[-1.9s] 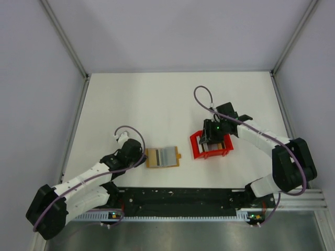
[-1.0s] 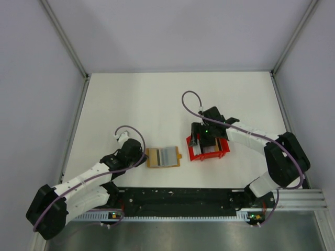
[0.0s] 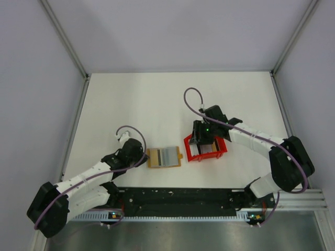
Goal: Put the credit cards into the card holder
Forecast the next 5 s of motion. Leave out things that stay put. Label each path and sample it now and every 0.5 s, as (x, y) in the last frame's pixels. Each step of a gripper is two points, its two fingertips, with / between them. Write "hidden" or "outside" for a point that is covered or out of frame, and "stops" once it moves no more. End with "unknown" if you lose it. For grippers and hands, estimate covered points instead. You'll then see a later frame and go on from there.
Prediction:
silver credit card with black stripe: (199, 149) (197, 148) (199, 149) (198, 149) (198, 145) (195, 139) (184, 144) (175, 150) (172, 149) (171, 146) (171, 144)
robot's left gripper: (147, 157)/(147, 157) (148, 157)/(148, 157) (148, 157)/(148, 157) (148, 157)/(148, 157) (149, 157)/(149, 157) (149, 157)/(149, 157) (145, 160)/(145, 160) (143, 161)/(143, 161) (137, 163)/(145, 159) (145, 152)/(154, 147) (162, 143)/(165, 141)
robot's right gripper: (190, 143)/(196, 144) (193, 142)/(195, 142) (196, 143)/(196, 143) (195, 148)/(196, 148) (198, 149)/(198, 149) (195, 139)/(195, 139) (176, 155)/(176, 155) (173, 152)/(173, 152) (172, 152)/(172, 152) (169, 149)/(169, 149) (171, 143)/(171, 143)

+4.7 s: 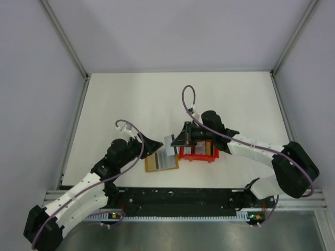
red plastic bin: (199, 147) (199, 147) (199, 147) (199, 147) (199, 147) (199, 147) (201, 144) (205, 141) (210, 138) stops
silver credit card with black stripe: (171, 145) (171, 144) (171, 142) (167, 145) (164, 148) (156, 159) stops
robot's left gripper: (156, 146)/(162, 143) (165, 141)/(166, 140) (167, 143)/(167, 143) (167, 143)/(167, 143) (161, 148)/(161, 148) (154, 160)/(154, 160) (156, 157)/(156, 157) stops
robot's right gripper: (171, 144)/(171, 144) (171, 142)/(171, 142) (170, 142)/(170, 142) (170, 142)/(171, 143) (175, 143)/(180, 143) (172, 158)/(176, 158) (173, 156)/(177, 155) (189, 153)/(194, 152) (171, 156)/(175, 156) stops

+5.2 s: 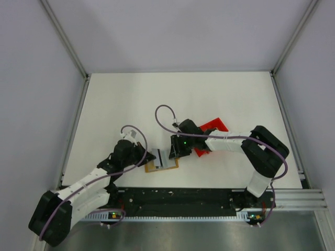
silver credit card with black stripe: (157, 158) (158, 159) (159, 160) (159, 159) (160, 159) (161, 160) (163, 159) (165, 159) (164, 159) (166, 159) (168, 158)
robot's left gripper: (155, 157)/(155, 157) (155, 158)/(155, 158) (155, 160)/(155, 160) (155, 158)/(155, 158) (156, 160)/(156, 160) (157, 160)/(157, 160) (159, 160)/(159, 160) (160, 160)/(163, 159) (158, 161)/(162, 158) (161, 159)/(165, 157) (164, 157)/(166, 156)

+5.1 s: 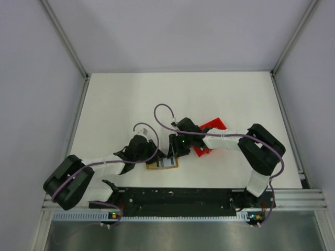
robot's left gripper: (164, 157)/(166, 156) (166, 157)/(166, 157) (164, 157)/(168, 154) (160, 154)/(167, 151) (163, 157)/(169, 155) (166, 159)/(172, 156) (164, 158)/(171, 155) (144, 151)/(159, 145) (140, 164)/(154, 158) (150, 162)/(161, 158) (152, 162)/(158, 159)
robot's right gripper: (168, 158)/(173, 157) (168, 158)/(173, 157) (168, 158)/(174, 157) (172, 155)/(178, 155) (175, 154)/(182, 153) (174, 156)/(181, 155) (177, 155)/(184, 155) (177, 151)/(186, 149) (175, 157)/(183, 156) (173, 158)/(179, 157) (172, 158)/(179, 157)

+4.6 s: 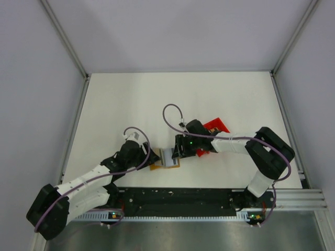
silver credit card with black stripe: (171, 157) (171, 157) (171, 157) (168, 156) (165, 154) stops
robot's left gripper: (150, 163)/(160, 158) (152, 161)/(158, 159) (156, 158)/(160, 156) (158, 158)/(161, 156) (154, 153)/(154, 153) stops
robot's right gripper: (172, 158)/(179, 157) (172, 158)/(179, 157) (172, 158)/(179, 157) (171, 158)/(178, 157) (175, 157)/(182, 155) (176, 158)/(181, 150) (170, 160)/(173, 151) (169, 163)/(171, 154) (168, 164)/(170, 156) (168, 159)/(169, 156) (170, 158)/(170, 155)

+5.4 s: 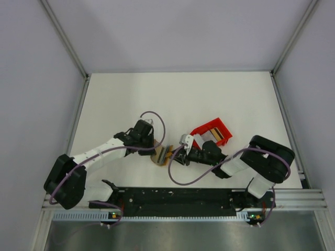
mustard yellow card holder: (162, 154) (162, 156) (164, 158) (168, 159) (170, 159) (172, 159) (173, 159) (178, 160) (183, 162) stops
robot's left gripper: (155, 154)/(155, 154) (156, 155)/(156, 155) (157, 157)/(159, 157) (164, 159)/(166, 159) (166, 159)/(168, 159) (168, 158)/(168, 158) (170, 158)/(170, 158) (172, 158)/(172, 158) (176, 159)/(176, 159) (178, 162)/(184, 164) (181, 165)/(183, 166)
robot's right gripper: (169, 156)/(170, 153) (169, 157)/(170, 154) (168, 155)/(169, 153) (170, 154)/(171, 151) (171, 154)/(172, 151) (170, 153)/(171, 151) (171, 154)/(172, 152) (172, 154)/(176, 147) (185, 140)/(193, 134) (198, 155)/(206, 154) (193, 164)/(201, 162)

